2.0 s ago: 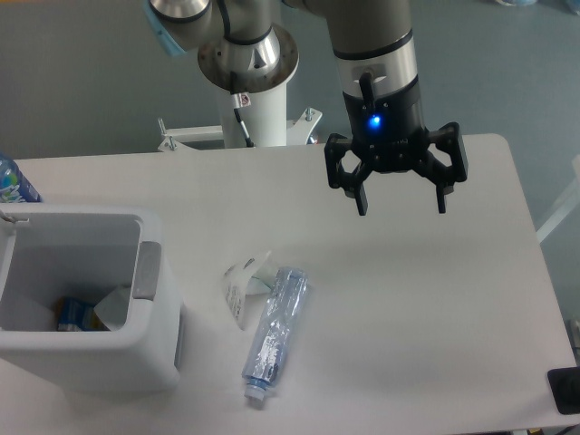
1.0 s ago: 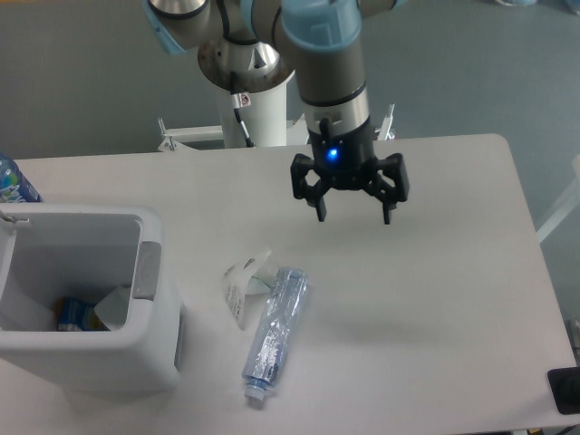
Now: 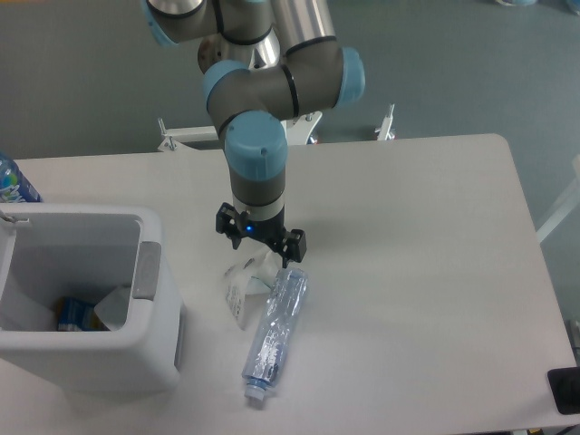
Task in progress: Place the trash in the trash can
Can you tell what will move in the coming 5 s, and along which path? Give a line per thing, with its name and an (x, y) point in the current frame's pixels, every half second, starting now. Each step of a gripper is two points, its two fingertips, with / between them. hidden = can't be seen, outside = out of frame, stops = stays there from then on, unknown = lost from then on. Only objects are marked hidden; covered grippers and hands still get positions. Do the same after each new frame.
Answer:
white plastic wrapper: (246, 286) (246, 286) (239, 284) (237, 287) (255, 300) (273, 295) (147, 285) (108, 291) (95, 296) (105, 297) (105, 297)
gripper: (284, 263)/(239, 246) (274, 268)/(243, 255) (257, 259)/(257, 259) (239, 251)/(239, 251) (244, 252)/(244, 252) (273, 237)/(273, 237) (147, 223)/(147, 223) (64, 220)/(58, 217) (111, 235)/(40, 197) (247, 279)/(175, 261) (324, 336)/(262, 323)

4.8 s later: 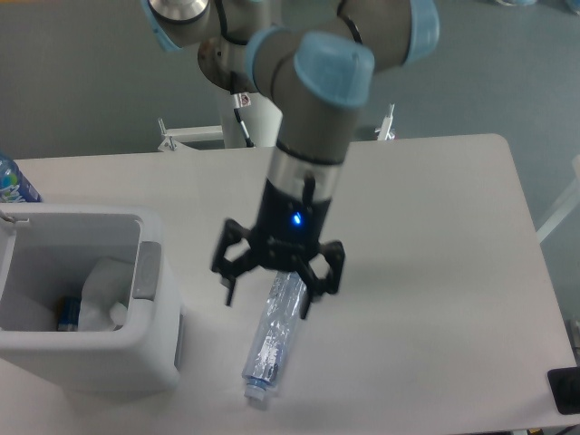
clear plastic bottle: (276, 333) (276, 333) (276, 333) (276, 333) (276, 333) (276, 333) (276, 333) (276, 331) (306, 331) (328, 323) (268, 286)
gripper: (302, 312)/(234, 300) (327, 358)/(268, 345) (302, 385)/(249, 371) (289, 396)/(238, 383) (283, 404)/(233, 390) (269, 403)/(241, 395) (270, 401)/(246, 394) (265, 400)/(252, 397) (269, 399)/(261, 397) (360, 402)/(348, 401) (338, 347)/(324, 347)

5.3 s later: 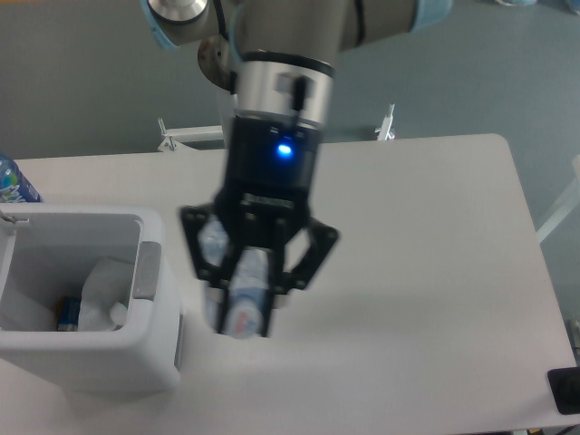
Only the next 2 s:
clear plastic bottle: (236, 265) (93, 260) (55, 273) (76, 287) (101, 305)
gripper: (244, 325)/(230, 324) (81, 320)/(65, 317) (34, 344)/(16, 340) (78, 353)/outside (151, 335)/(53, 314)

